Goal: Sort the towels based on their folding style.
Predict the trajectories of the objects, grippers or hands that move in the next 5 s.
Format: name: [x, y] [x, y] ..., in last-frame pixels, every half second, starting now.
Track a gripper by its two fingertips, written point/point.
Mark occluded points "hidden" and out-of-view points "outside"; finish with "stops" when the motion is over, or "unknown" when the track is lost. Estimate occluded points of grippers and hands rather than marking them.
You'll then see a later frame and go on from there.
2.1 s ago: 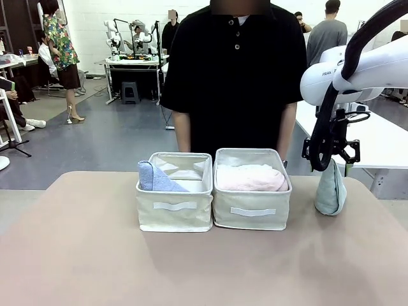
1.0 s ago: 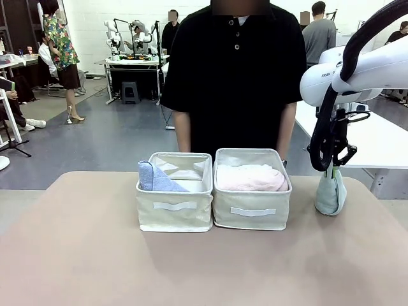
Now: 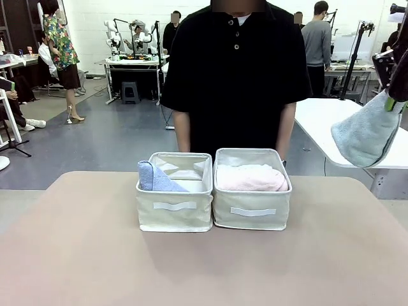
green triangle-folded towel: [370, 133] [366, 139] [297, 139] [229, 140] [182, 140] [181, 138] [185, 135] [185, 132] [182, 139] [184, 154] [188, 168]
robot's right gripper: [397, 111]/[389, 110] [389, 117]/[382, 116] [345, 104]/[338, 104] [218, 108]/[214, 109] [201, 117]/[198, 119] [202, 117]/[200, 119] [209, 111]/[206, 113] [206, 110]/[204, 113] [203, 118]/[201, 121] [202, 134]/[201, 136] [206, 151]/[206, 153]

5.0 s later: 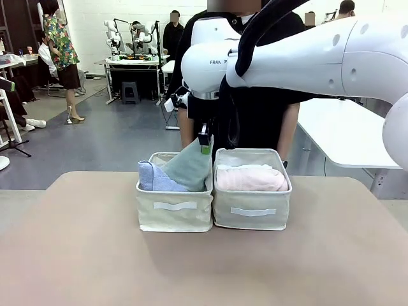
green triangle-folded towel: [188, 168] [187, 175] [186, 177] [186, 178] [186, 177] [187, 176] [188, 175] stops
robot's right gripper: [206, 151]/[206, 153] [206, 165]/[205, 167] [200, 168]/[199, 170] [198, 170]/[197, 172] [199, 162]/[193, 175] [198, 165]/[193, 176] [198, 163]/[192, 176] [198, 141]/[190, 155] [203, 136]/[194, 151] [263, 127]/[248, 143] [350, 139]/[328, 154]

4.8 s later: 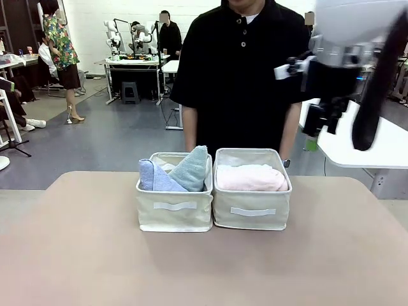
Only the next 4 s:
robot's right gripper: [330, 134]/[309, 149] [348, 138]/[325, 153] [349, 138]/[326, 152] [353, 132]/[334, 146] outside outside outside outside outside

